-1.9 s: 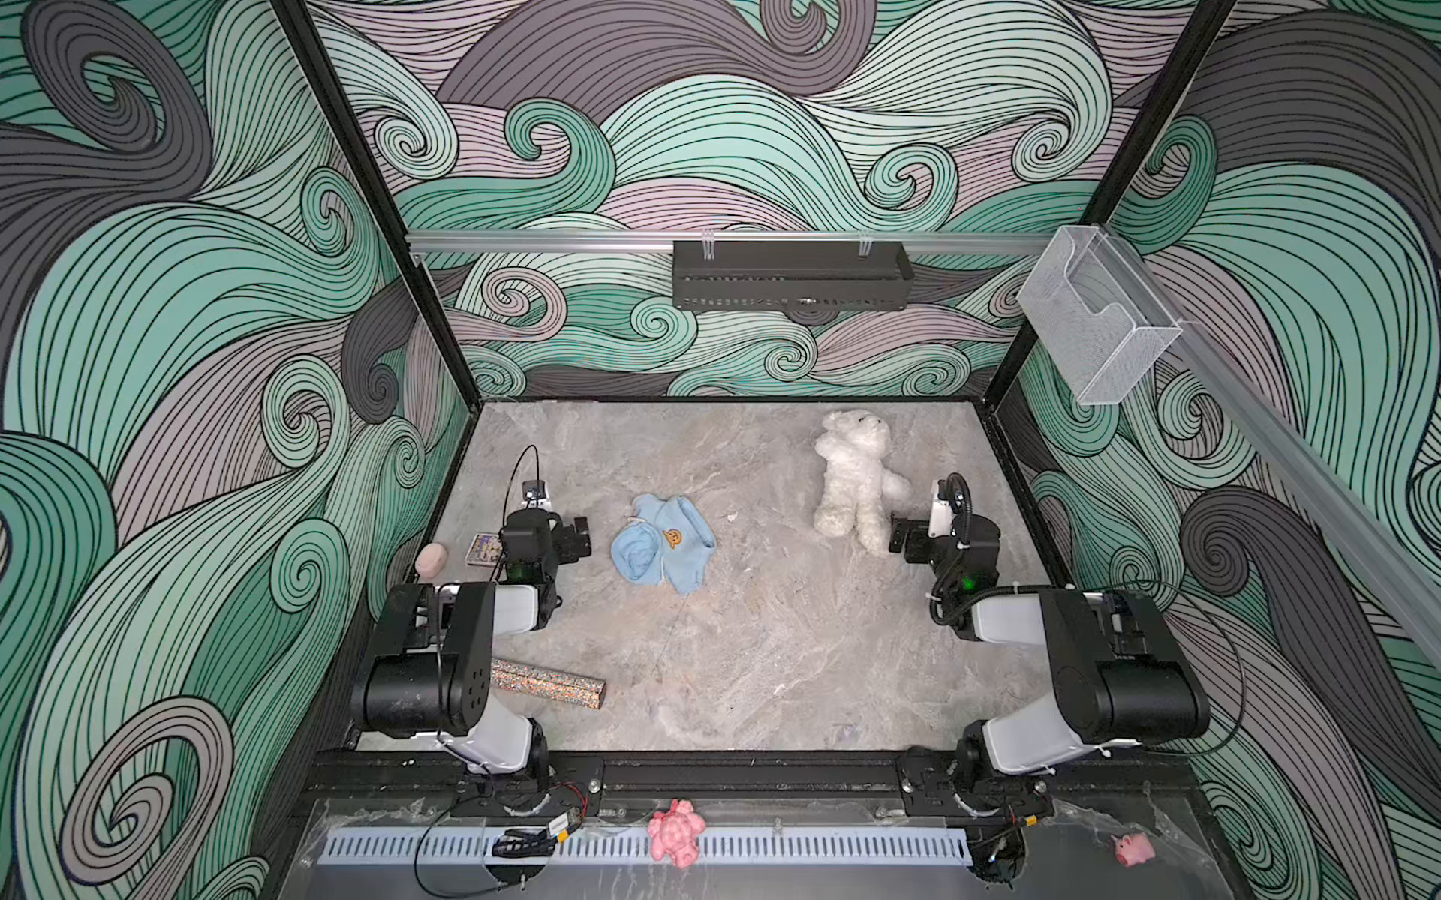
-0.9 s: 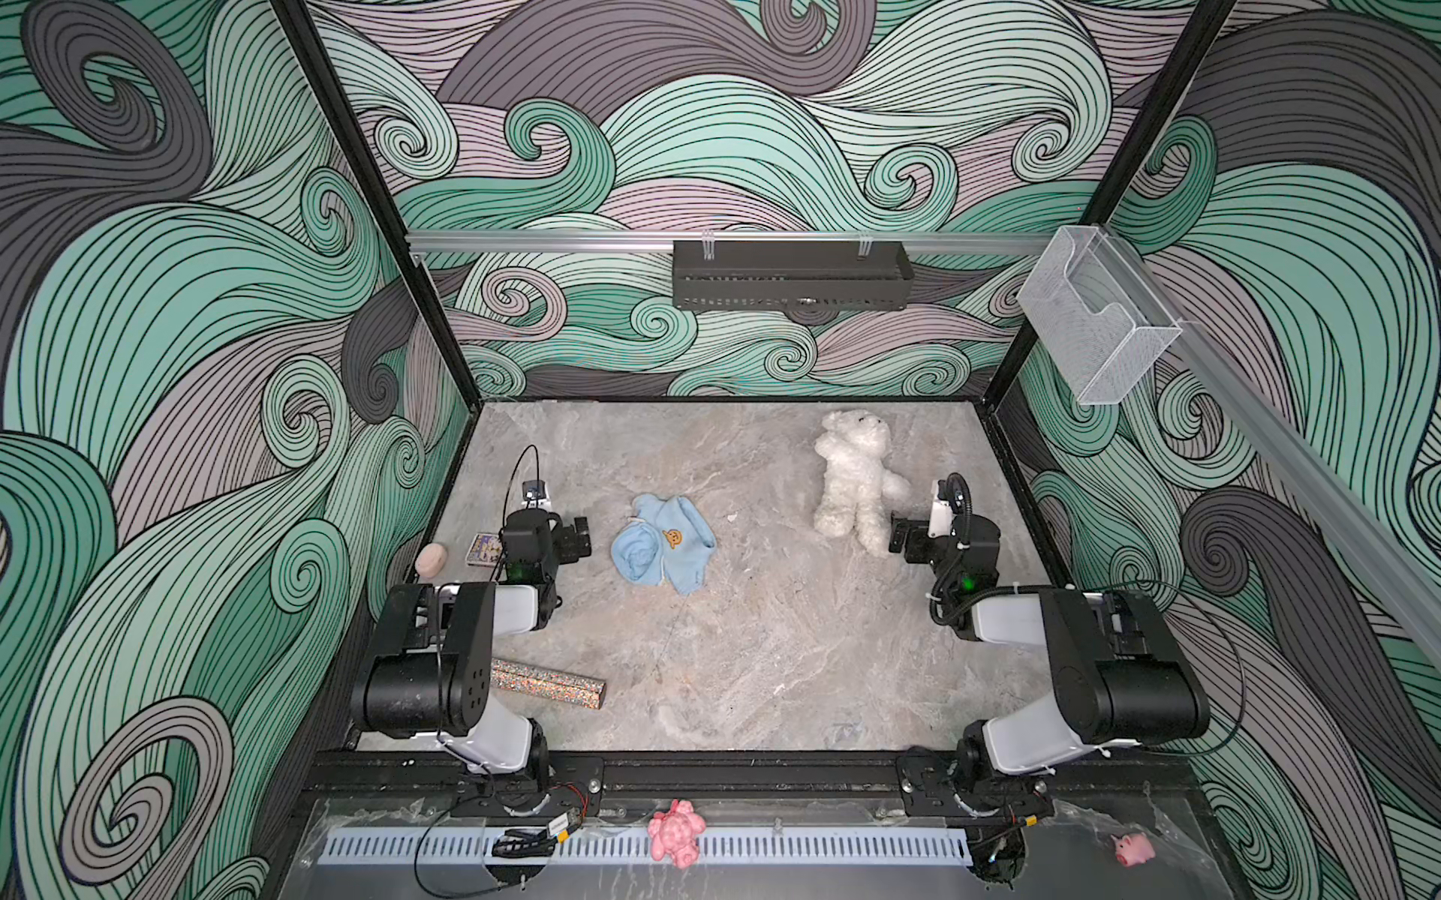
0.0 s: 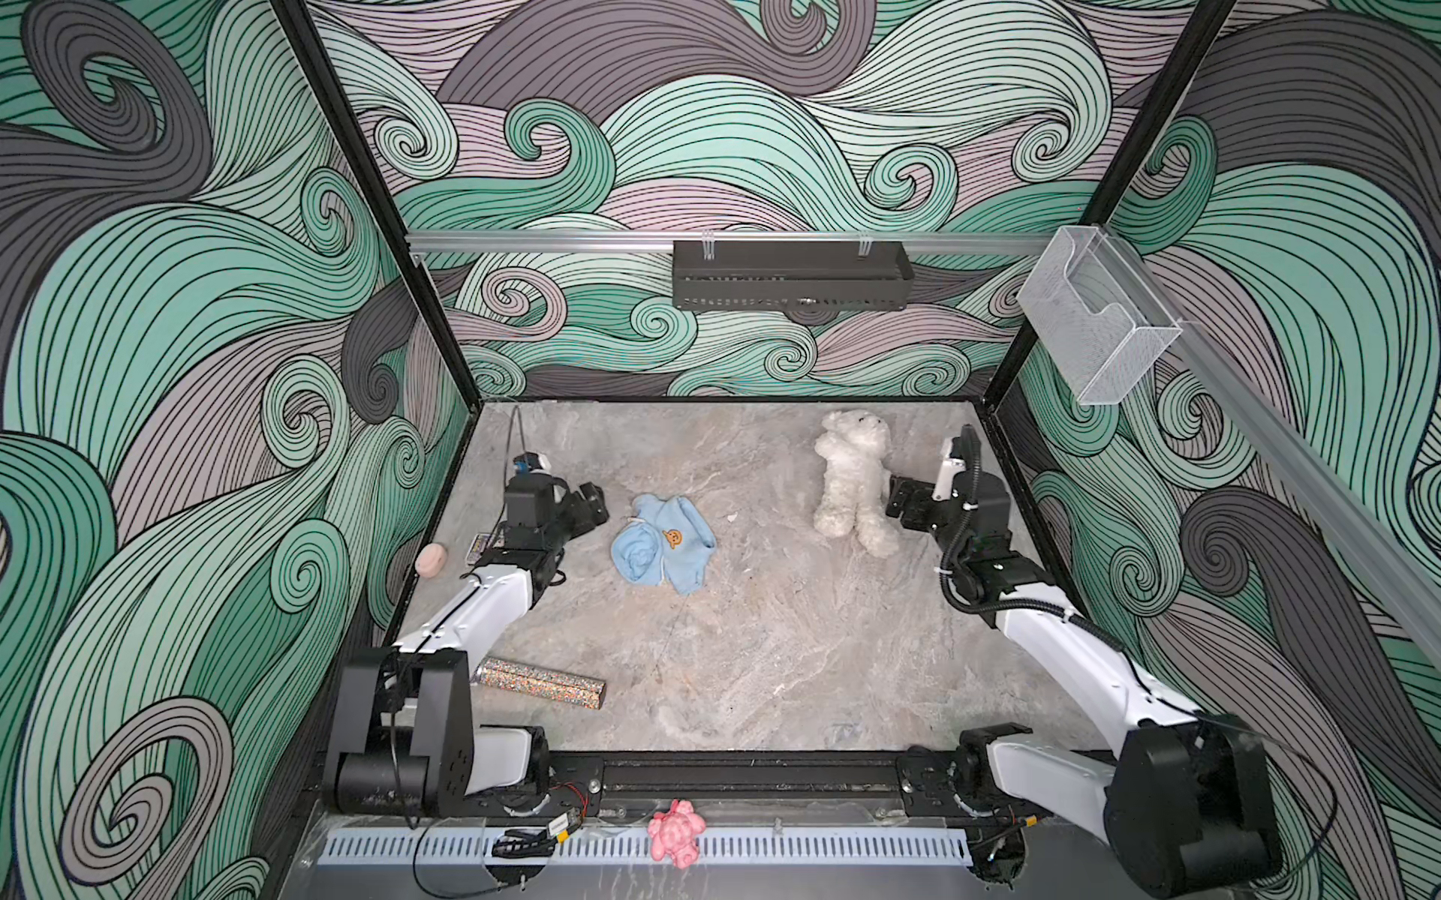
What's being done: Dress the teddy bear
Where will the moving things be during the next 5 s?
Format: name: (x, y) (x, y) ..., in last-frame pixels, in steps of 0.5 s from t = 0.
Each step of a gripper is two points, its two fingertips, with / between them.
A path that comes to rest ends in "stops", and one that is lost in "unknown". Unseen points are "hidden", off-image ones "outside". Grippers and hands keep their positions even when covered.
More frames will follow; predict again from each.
light blue hoodie: (664, 542) (666, 544) (717, 556) (707, 548) (689, 543) stops
robot's left gripper: (557, 509)/(599, 490) (640, 547)/(664, 542) (704, 538)/(704, 538) (669, 518)/(691, 521) (688, 535)/(721, 545) (707, 524)/(722, 530) (706, 529)/(707, 529) (711, 529)/(712, 529) (687, 542)/(707, 544) (678, 549)/(711, 558) (678, 554)/(706, 564)
robot's right gripper: (896, 476)/(946, 486) (844, 493)/(890, 499) (850, 497)/(900, 503) (835, 508)/(883, 513) (824, 517)/(871, 520) (821, 514)/(866, 518) (753, 551)/(786, 545) (718, 547)/(738, 541) (719, 541)/(720, 541) stops

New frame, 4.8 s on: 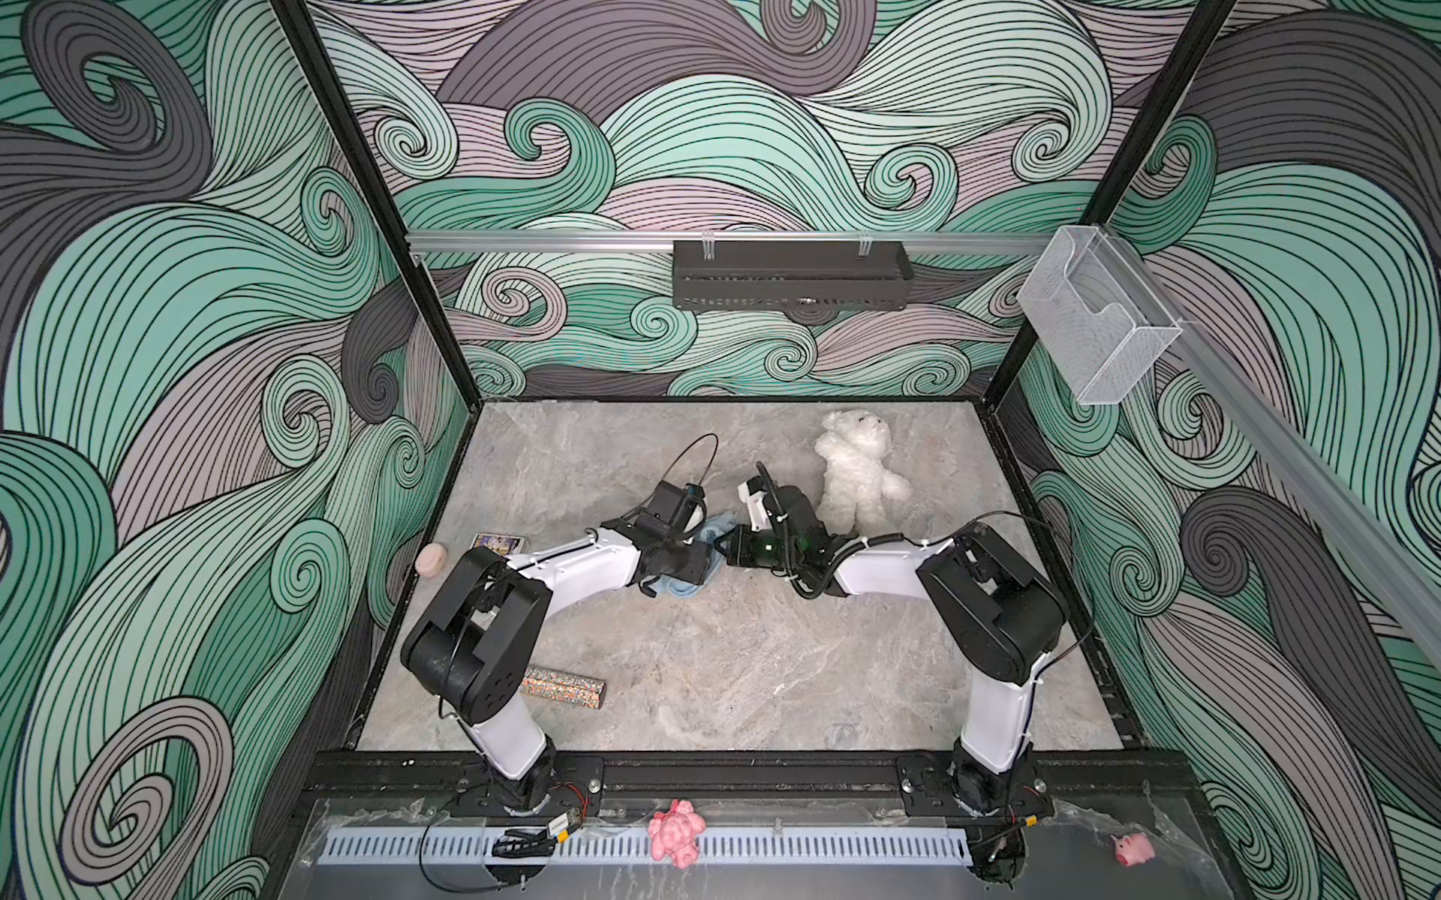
white teddy bear: (856, 479) (856, 479) (856, 479) (856, 479) (856, 479) (856, 479) (841, 516) (819, 571) (819, 571) (814, 600) (792, 614)
robot's left gripper: (679, 554)/(709, 563) (678, 553)/(700, 562) (684, 547)/(701, 554) (691, 552)/(691, 553) (682, 537)/(683, 537) (681, 536)/(682, 536) (679, 536)/(679, 536) (675, 536)/(675, 536) (674, 537)/(675, 537) (682, 530)/(683, 531) (696, 530)/(696, 530)
robot's right gripper: (716, 543)/(717, 543) (718, 539)/(718, 539) (717, 537)/(718, 538) (718, 538)/(719, 538) (730, 534)/(749, 531) (819, 461)/(863, 462) (827, 485)/(856, 486) (800, 536)/(847, 531) (784, 521)/(830, 521) (785, 540)/(797, 537) (725, 607)/(729, 600)

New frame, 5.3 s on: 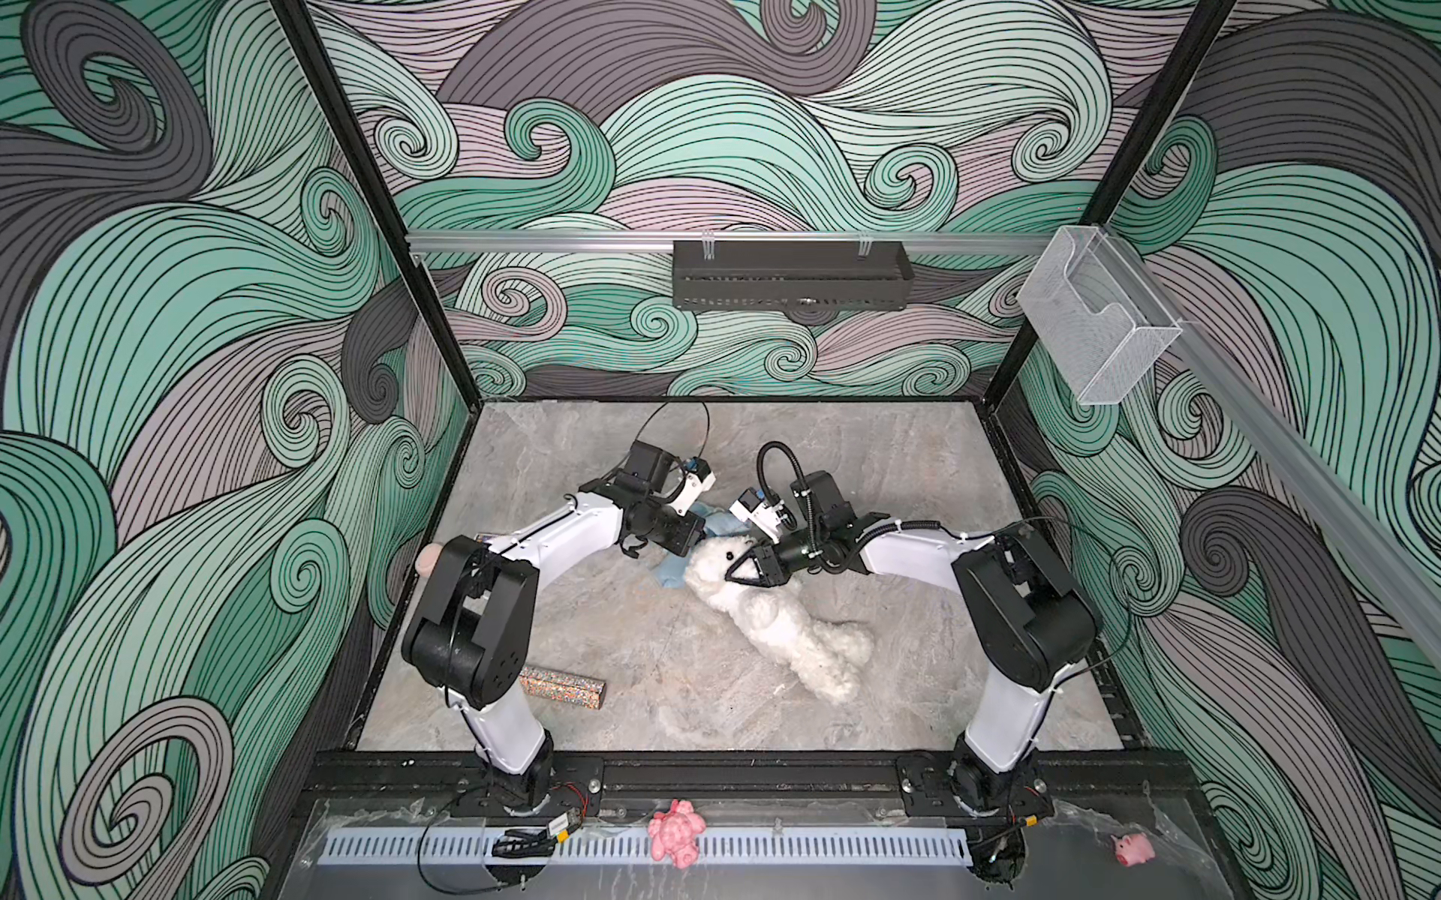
robot's left gripper: (701, 537)/(702, 538) (709, 544)/(710, 544) (728, 539)/(729, 539) (742, 527)/(747, 527) (748, 527)/(748, 527) (732, 529)/(733, 529) (727, 530)/(727, 530) (736, 527)/(737, 527) (747, 523)/(747, 522) (756, 522)/(764, 518) (731, 512)/(756, 504)
robot's right gripper: (724, 578)/(728, 574) (737, 562)/(744, 558) (735, 552)/(742, 549) (730, 554)/(736, 550) (731, 552)/(737, 548) (743, 555)/(749, 551) (748, 540)/(755, 538) (737, 540)/(743, 537) (725, 544)/(731, 540) stops

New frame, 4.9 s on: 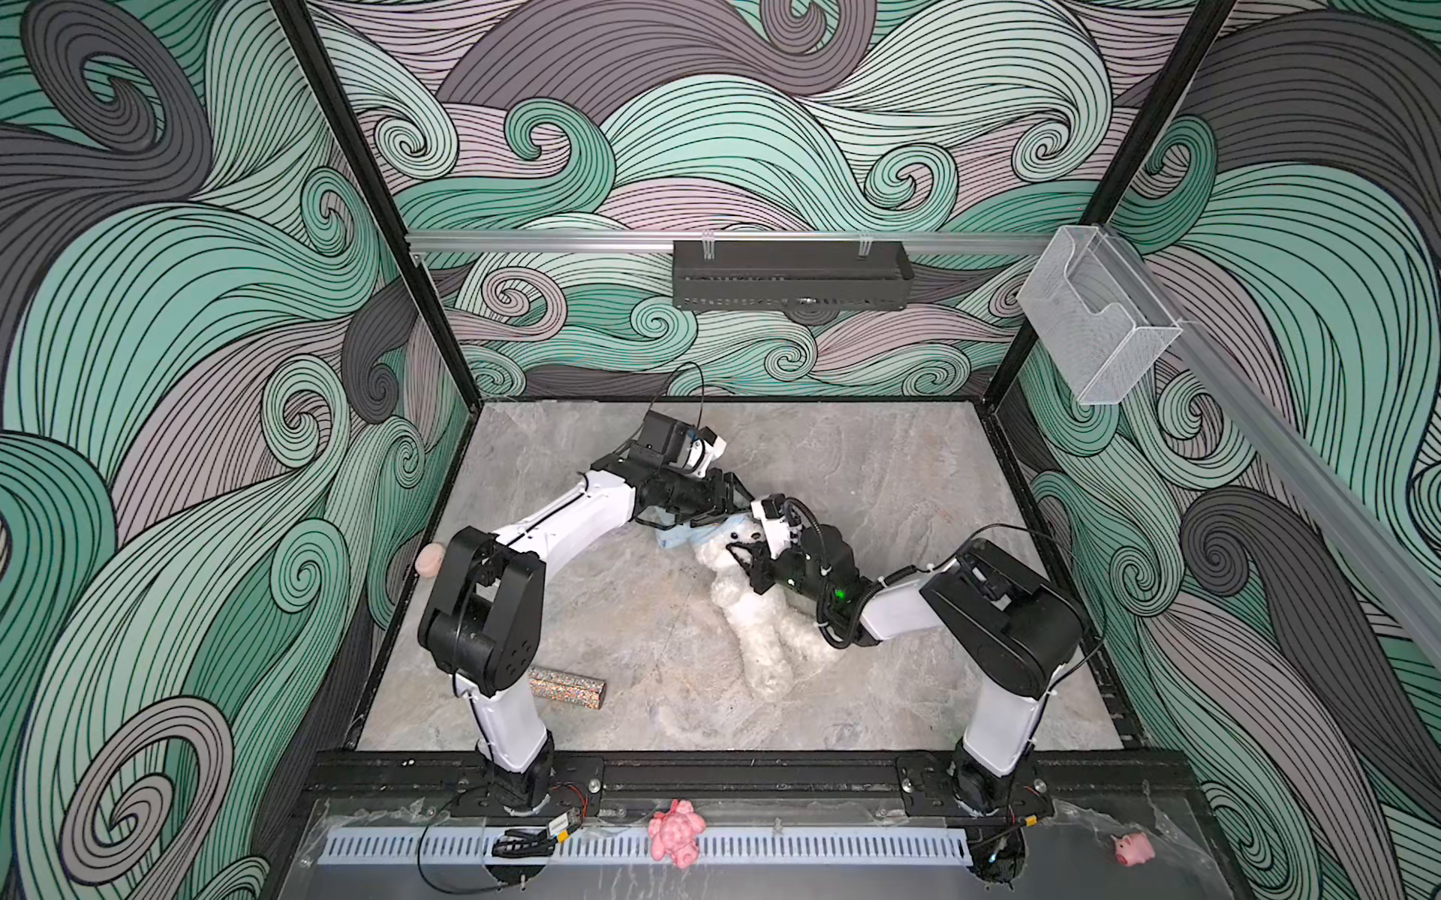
white teddy bear: (763, 601) (766, 606) (776, 613) (781, 617) (781, 615) (781, 608) (773, 603) (764, 595) (761, 580) (759, 571) (755, 559)
light blue hoodie: (702, 522) (704, 527) (707, 538) (709, 547) (710, 550) (713, 553) (707, 549) (705, 534) stops
robot's left gripper: (736, 516)/(759, 507) (718, 503)/(746, 495) (663, 504)/(687, 498) (684, 543)/(699, 540) (701, 550)/(720, 545) (717, 562)/(735, 555) (725, 560)/(735, 556) (724, 545)/(725, 545) (717, 543)/(718, 544) stops
robot's right gripper: (726, 544)/(732, 540) (727, 546)/(733, 542) (743, 567)/(747, 561) (744, 573)/(748, 566) (742, 574)/(745, 567) (737, 572)/(741, 565) (730, 567)/(733, 559) (732, 567)/(752, 540) (755, 556)/(771, 543) (725, 551)/(732, 548) (756, 551)/(757, 551)

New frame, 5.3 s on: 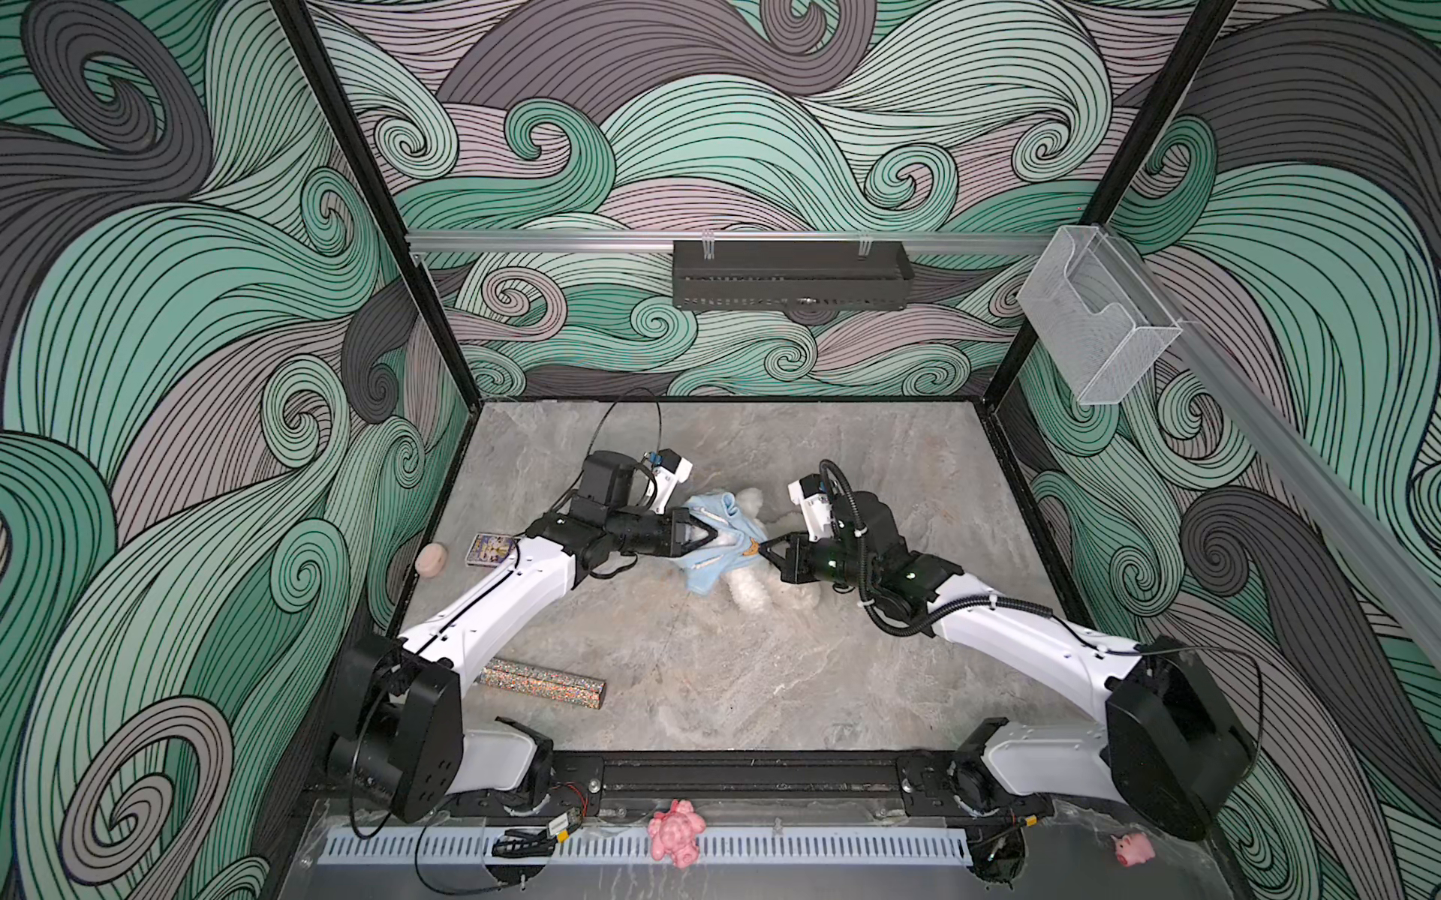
robot's right gripper: (763, 548)/(764, 548) (730, 557)/(738, 553) (713, 561)/(722, 557) (715, 555)/(718, 554) (730, 566)/(730, 566) (733, 589)/(734, 589) (766, 570)/(768, 570) (777, 550)/(789, 543) (735, 536)/(741, 534) (732, 532)/(733, 532) (754, 520)/(754, 520)

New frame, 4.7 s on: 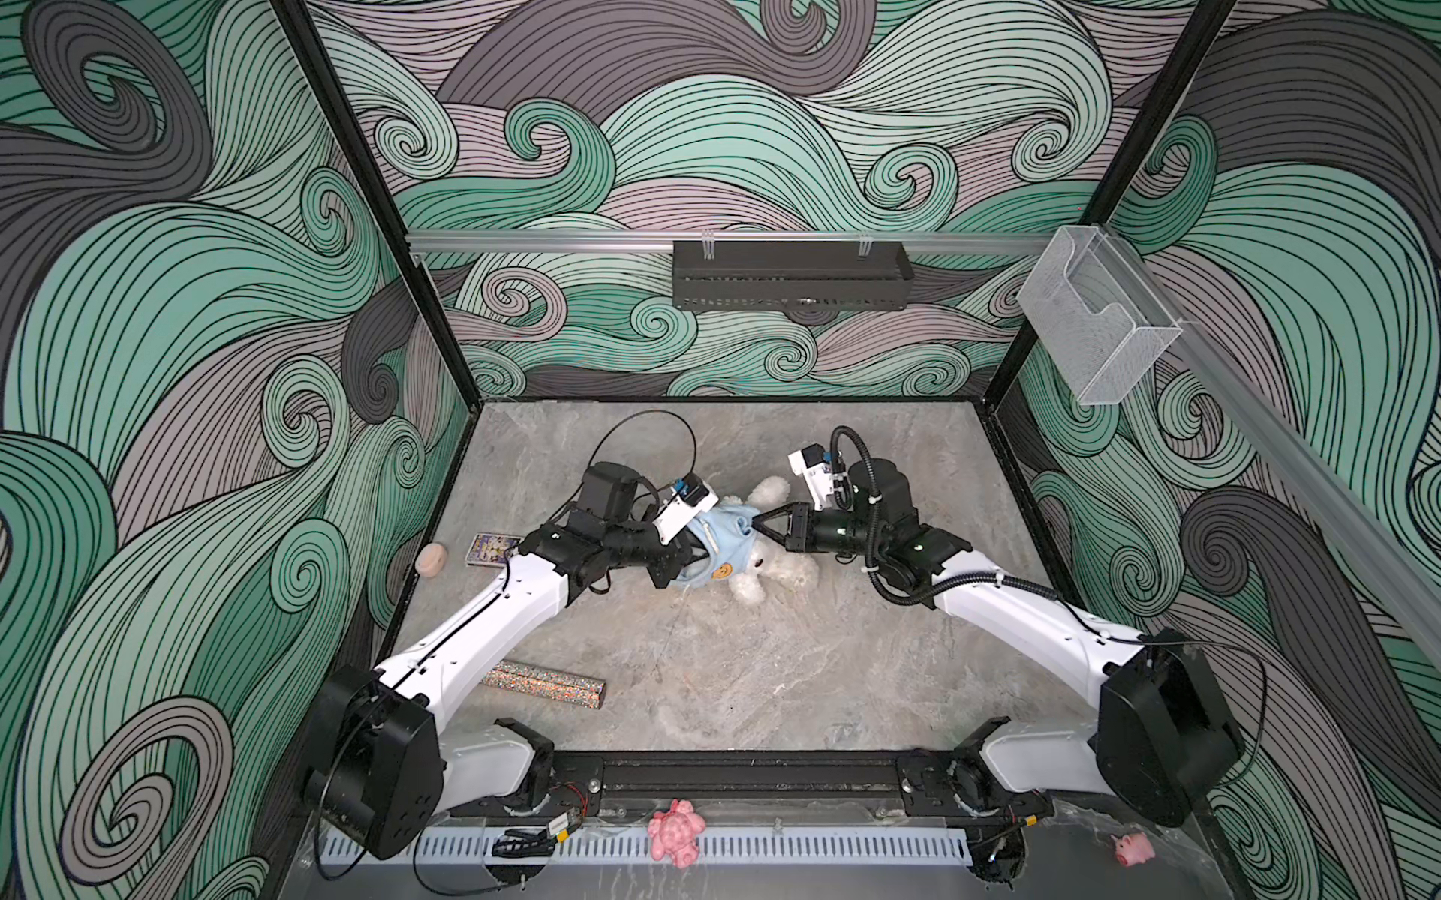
white teddy bear: (759, 542) (752, 547) (750, 549) (748, 544) (737, 530) (727, 515) stops
light blue hoodie: (716, 542) (719, 549) (724, 551) (725, 547) (712, 529) (699, 510) (691, 496) (701, 502) (705, 505) stops
robot's left gripper: (713, 548)/(714, 550) (714, 558)/(715, 559) (716, 557)/(716, 558) (721, 570)/(722, 572) (726, 583)/(726, 585) (717, 566)/(718, 568) (677, 496)/(678, 495) (698, 502)/(698, 501) stops
robot's right gripper: (753, 521)/(754, 521) (754, 522)/(755, 522) (770, 530)/(770, 530) (769, 520)/(769, 521) (771, 532)/(771, 532) (769, 523)/(771, 524) (755, 544)/(766, 535) (731, 545)/(740, 536) (724, 531)/(736, 522) (733, 523)/(734, 523) (764, 520)/(765, 520)

